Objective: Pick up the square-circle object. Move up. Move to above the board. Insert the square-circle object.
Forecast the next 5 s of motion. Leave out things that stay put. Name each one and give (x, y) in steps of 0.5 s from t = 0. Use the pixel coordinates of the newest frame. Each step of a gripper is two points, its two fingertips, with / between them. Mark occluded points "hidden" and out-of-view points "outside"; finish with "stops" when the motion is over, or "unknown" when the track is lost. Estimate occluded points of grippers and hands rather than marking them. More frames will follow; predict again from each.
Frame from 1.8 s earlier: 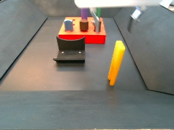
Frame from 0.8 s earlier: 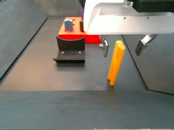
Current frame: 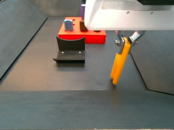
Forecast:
yellow two-pronged square-circle piece: (120, 61) (121, 62) (125, 50) (125, 34) (124, 18) (116, 5) (107, 1) (101, 1) hidden hidden hidden
gripper: (116, 52)/(129, 52) (117, 53)/(130, 52) (120, 39)/(134, 39) (121, 21)/(137, 22) outside outside outside outside outside outside outside

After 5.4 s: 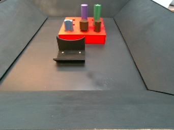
yellow two-pronged square-circle piece: hidden (93, 0) (95, 0) (99, 1) (98, 3) (97, 5) (97, 5) (96, 6) (96, 7) (96, 9) (96, 10)
gripper: outside outside outside outside outside outside outside outside outside/(95, 2) outside/(96, 2) (95, 1)/(95, 3)

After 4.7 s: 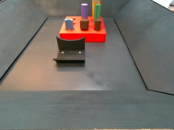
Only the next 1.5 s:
yellow two-pronged square-circle piece: (96, 9) (96, 10) (95, 12) (95, 12)
red board with coloured pegs: (83, 29) (82, 30) (80, 31) (79, 31)
gripper: (96, 1)/(96, 2) (94, 2)/(94, 4) (94, 6)/(94, 8) (94, 7)/(94, 9)

